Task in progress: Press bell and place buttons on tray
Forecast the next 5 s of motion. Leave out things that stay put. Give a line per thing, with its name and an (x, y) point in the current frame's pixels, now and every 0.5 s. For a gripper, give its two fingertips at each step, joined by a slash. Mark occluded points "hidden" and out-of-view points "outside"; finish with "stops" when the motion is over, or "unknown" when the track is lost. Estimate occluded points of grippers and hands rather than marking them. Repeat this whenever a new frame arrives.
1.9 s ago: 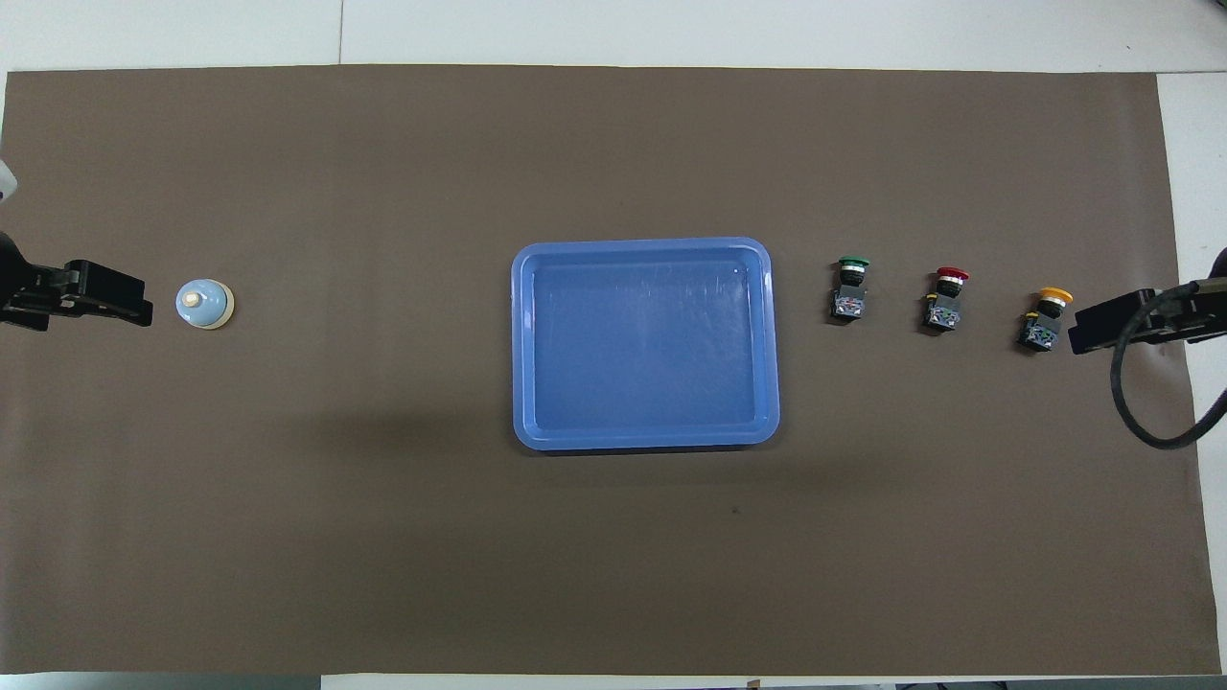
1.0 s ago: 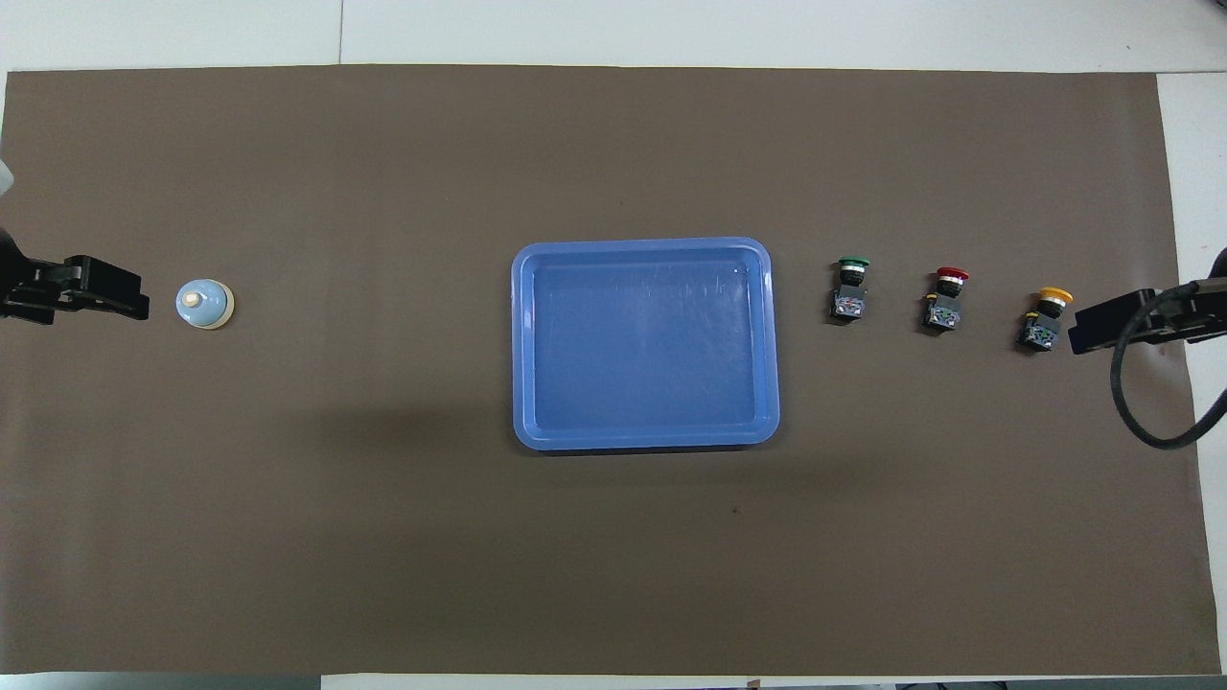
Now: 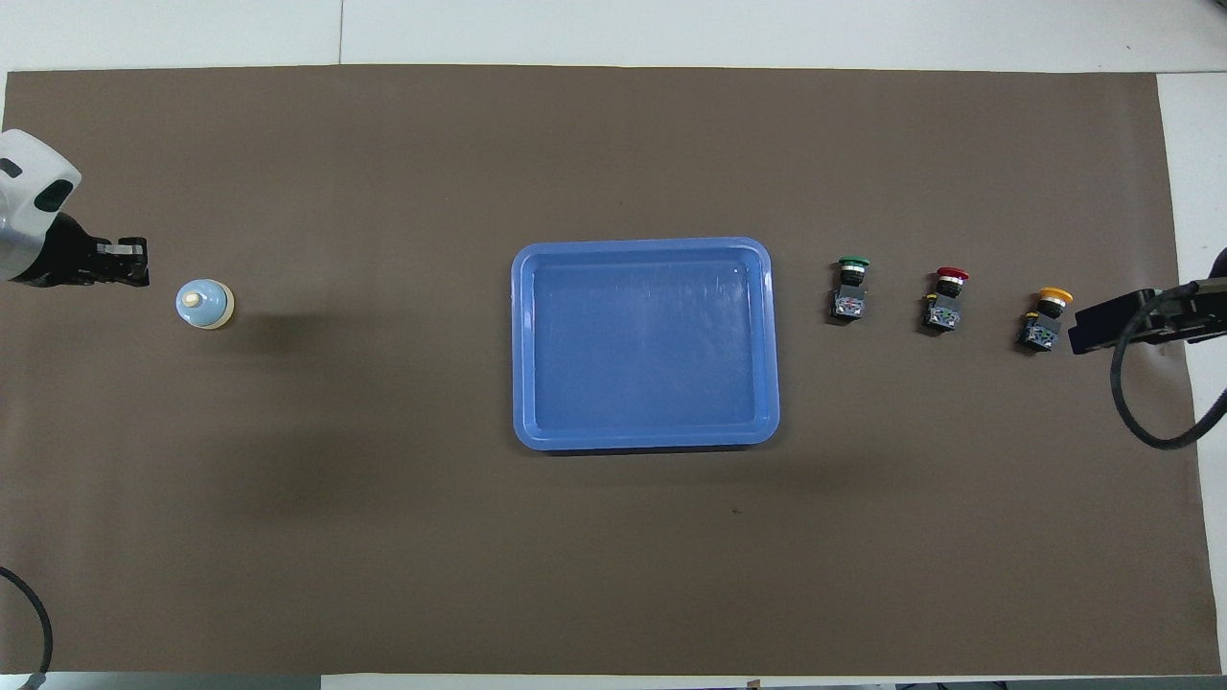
robot's left gripper: (137, 273)/(136, 273) (165, 283)/(164, 283) (183, 292)/(183, 292) (148, 288)/(143, 289) (110, 322)/(34, 330) (116, 332)/(18, 339) (109, 325)/(10, 332) (117, 315)/(18, 320) (149, 315)/(51, 315) stops
robot's right gripper: (1192, 328)/(1083, 339) (1192, 328)/(1083, 339) (1192, 328)/(1083, 339) (1192, 328)/(1083, 339) (1192, 328)/(1083, 339) (1197, 332)/(1087, 342) (1130, 313)/(1030, 326) (959, 322)/(880, 328) (910, 314)/(843, 314) (888, 312)/(830, 311) (867, 298)/(839, 298)

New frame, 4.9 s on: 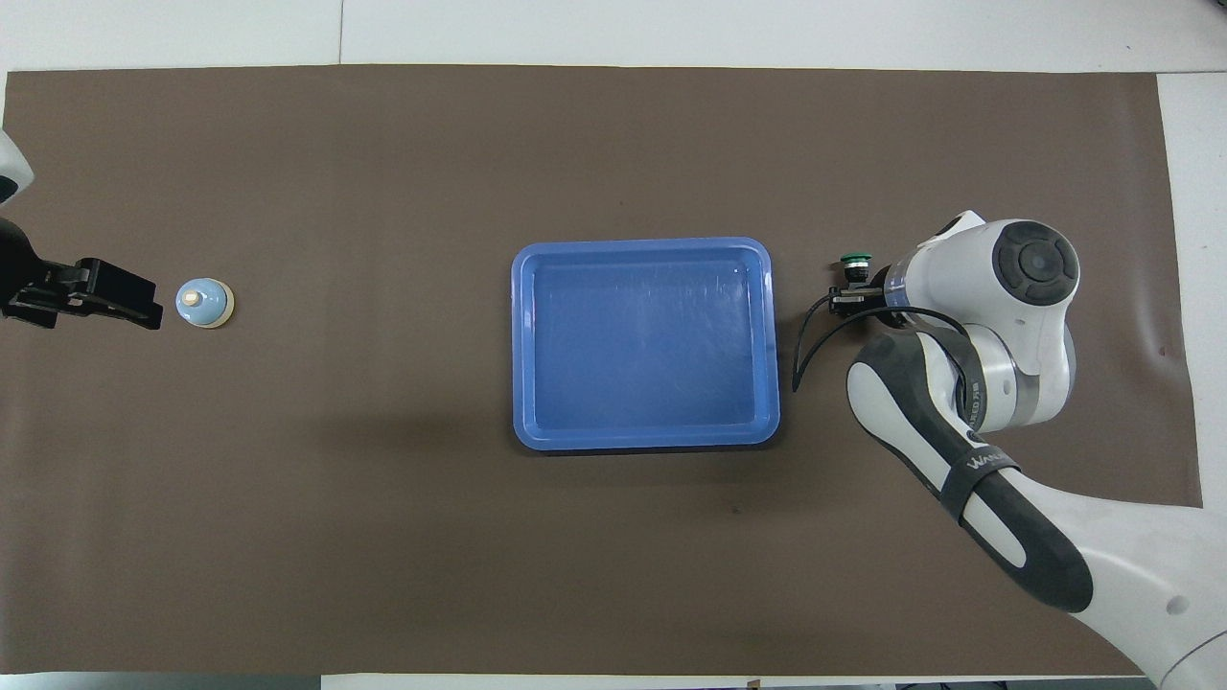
green push button: (853, 286) (790, 253) (714, 287) (709, 301) stops
robot's right gripper: (869, 301)/(841, 301) (817, 275)/(786, 277) (734, 309)/(705, 310) (728, 324)/(697, 323) (786, 306)/(715, 301) (946, 262)/(870, 257) (991, 279)/(918, 272) (977, 299)/(911, 286) (953, 309)/(916, 302) (972, 284)/(940, 279) (813, 279)/(779, 279)

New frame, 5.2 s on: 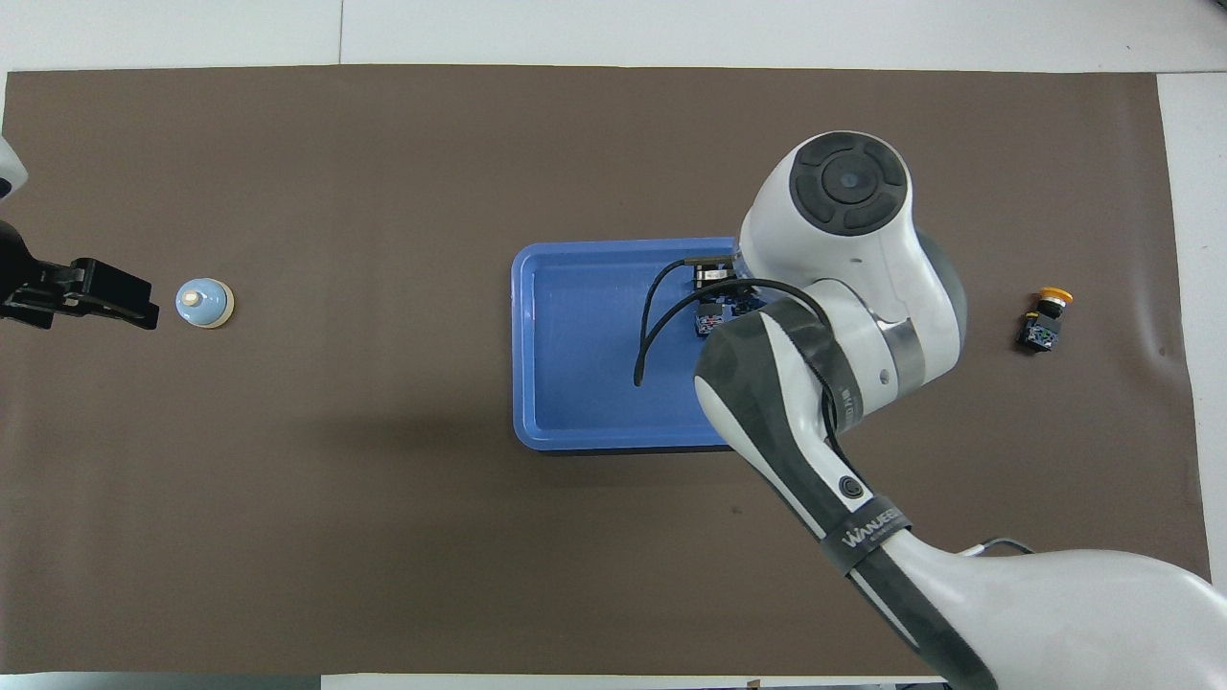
robot's right gripper: (767, 293)/(733, 292) (669, 317)/(638, 316) (662, 336)/(629, 333) (736, 313)/(665, 297) (987, 254)/(908, 243) (1088, 293)/(1014, 278) (1100, 319)/(1031, 298) (1051, 320)/(1010, 307) (1031, 307)/(1001, 299) (895, 245)/(861, 244) (692, 303)/(660, 302)

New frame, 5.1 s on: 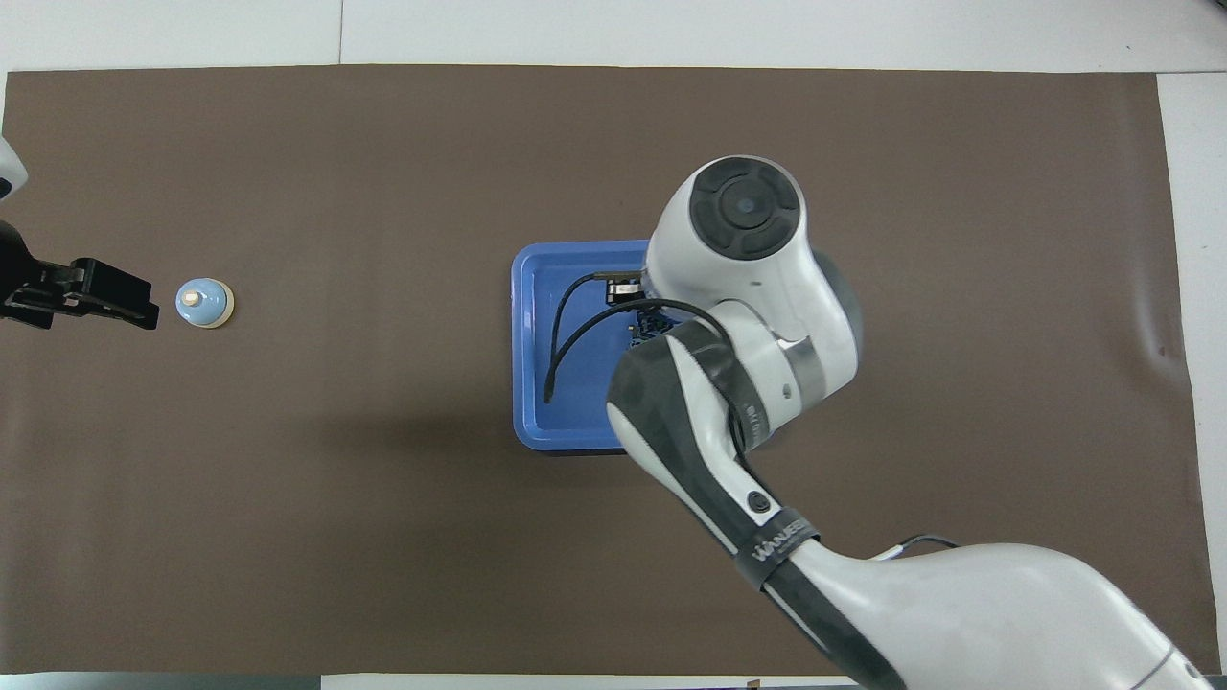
robot's left gripper: (142, 316)/(44, 316) (142, 316)/(44, 316) (142, 316)/(44, 316) (142, 316)/(44, 316) (142, 316)/(44, 316) (142, 316)/(44, 316) (142, 316)/(44, 316) (142, 316)/(44, 316) (142, 316)/(44, 316) (142, 316)/(44, 316) (123, 287)/(69, 291)
robot's right gripper: (660, 315)/(629, 314) (598, 335)/(569, 336) (599, 340)/(562, 341) (699, 300)/(627, 289) (926, 252)/(844, 255) (1102, 274)/(1007, 282) (1152, 313)/(1047, 323) stops

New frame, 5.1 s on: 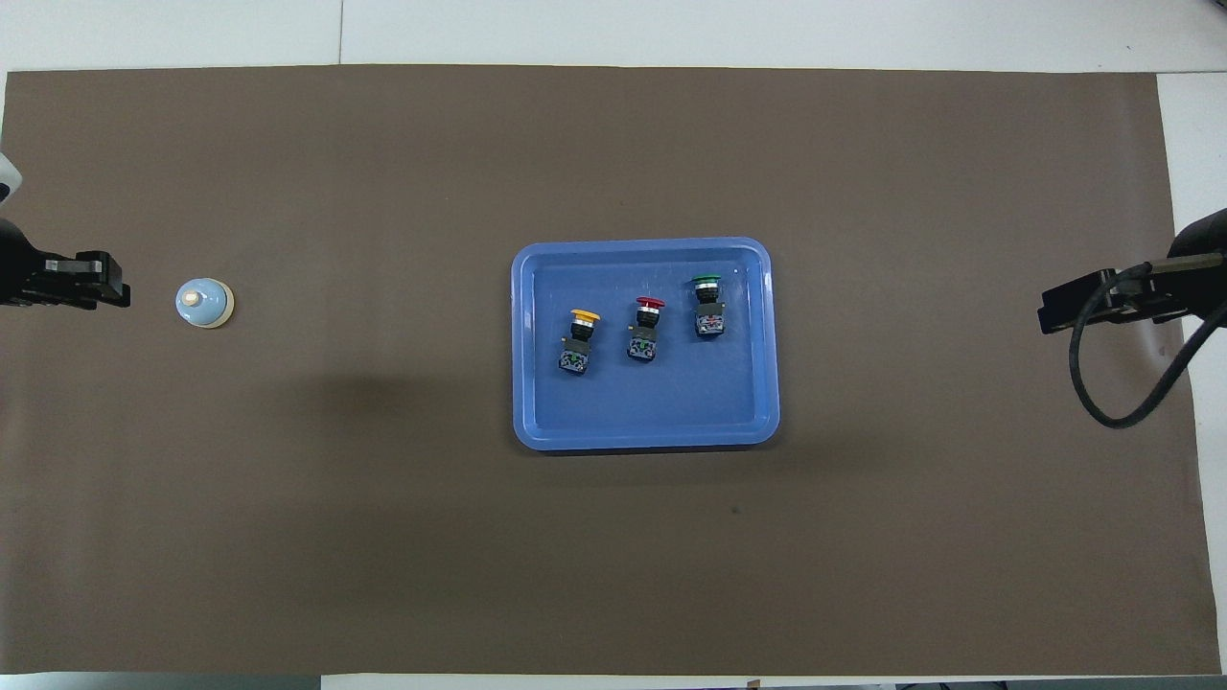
robot's left gripper: (119, 292)/(83, 295) (168, 288)/(167, 288) (189, 290)/(188, 290) (175, 281)/(147, 285) (139, 326)/(48, 335) (146, 343)/(52, 351) (169, 337)/(75, 342) (168, 339)/(73, 343) (169, 340)/(74, 343) (166, 333)/(70, 337) (160, 327)/(63, 330)

